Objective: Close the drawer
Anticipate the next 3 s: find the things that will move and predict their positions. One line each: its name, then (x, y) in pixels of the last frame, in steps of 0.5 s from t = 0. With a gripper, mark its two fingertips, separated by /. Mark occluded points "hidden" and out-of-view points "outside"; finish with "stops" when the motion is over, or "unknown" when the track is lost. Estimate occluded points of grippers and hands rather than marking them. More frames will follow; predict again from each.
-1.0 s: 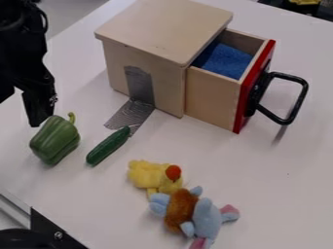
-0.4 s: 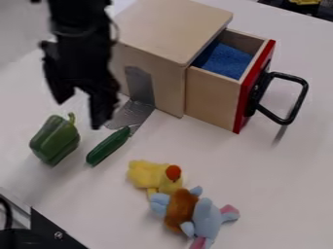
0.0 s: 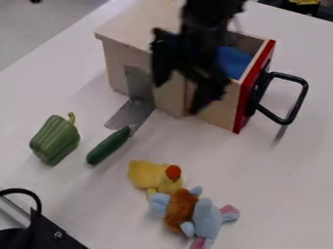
wooden drawer with red front and black handle: (231, 81) (231, 81) (231, 81) (231, 81) (213, 77) (191, 72) (177, 69)
black robot gripper: (158, 86)/(193, 113) (270, 34)/(307, 64) (290, 67)/(325, 93) (274, 105)/(304, 126) (249, 112)/(271, 129) (223, 115)/(238, 126) (208, 117)/(218, 125)

